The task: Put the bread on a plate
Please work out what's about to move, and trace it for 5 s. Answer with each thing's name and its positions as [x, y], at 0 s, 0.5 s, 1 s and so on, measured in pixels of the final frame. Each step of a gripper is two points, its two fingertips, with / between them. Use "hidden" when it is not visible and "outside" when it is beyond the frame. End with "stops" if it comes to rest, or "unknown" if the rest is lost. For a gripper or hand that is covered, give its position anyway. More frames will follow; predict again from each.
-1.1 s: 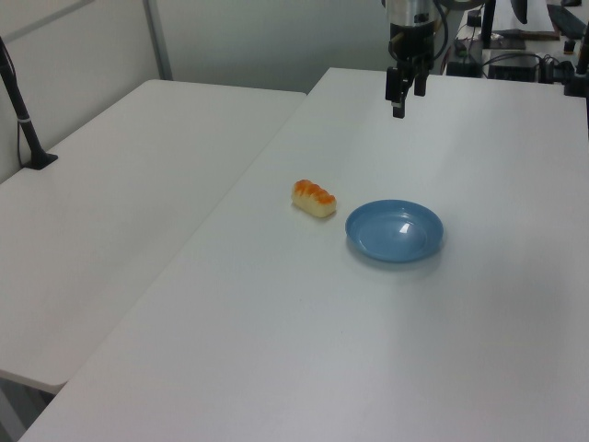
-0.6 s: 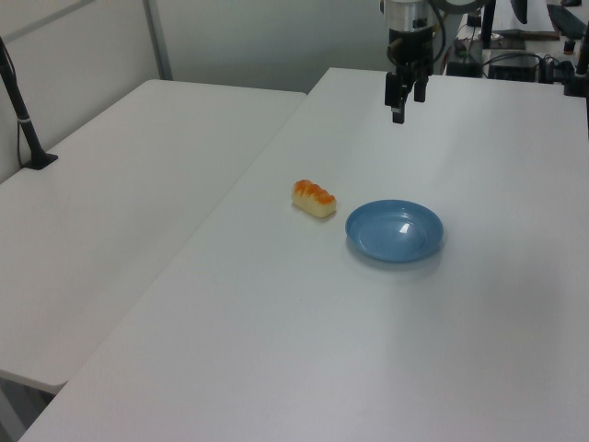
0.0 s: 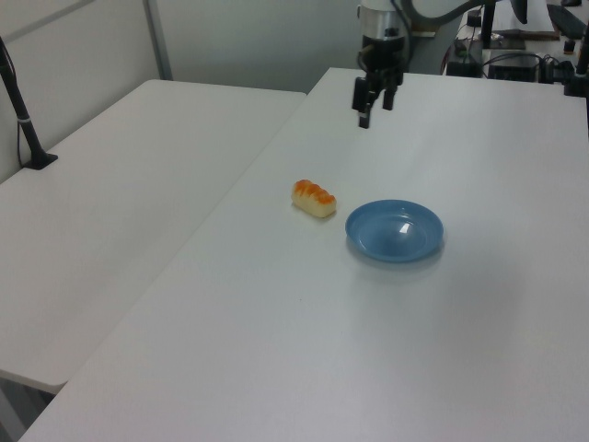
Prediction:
bread roll: [314, 199] [314, 199] [314, 199] [314, 199] [312, 199] [303, 153] [343, 131] [379, 164] [401, 215] [397, 226] [397, 226]
gripper: [386, 112]/[364, 129] [342, 140]/[315, 153] [330, 178]/[304, 196] [328, 194]/[302, 212] [318, 202]/[307, 209] [309, 158]/[297, 165] [348, 116]/[337, 122] [394, 182]/[386, 192] [407, 213]/[398, 230] [406, 217]/[387, 245] [405, 157]/[385, 181]

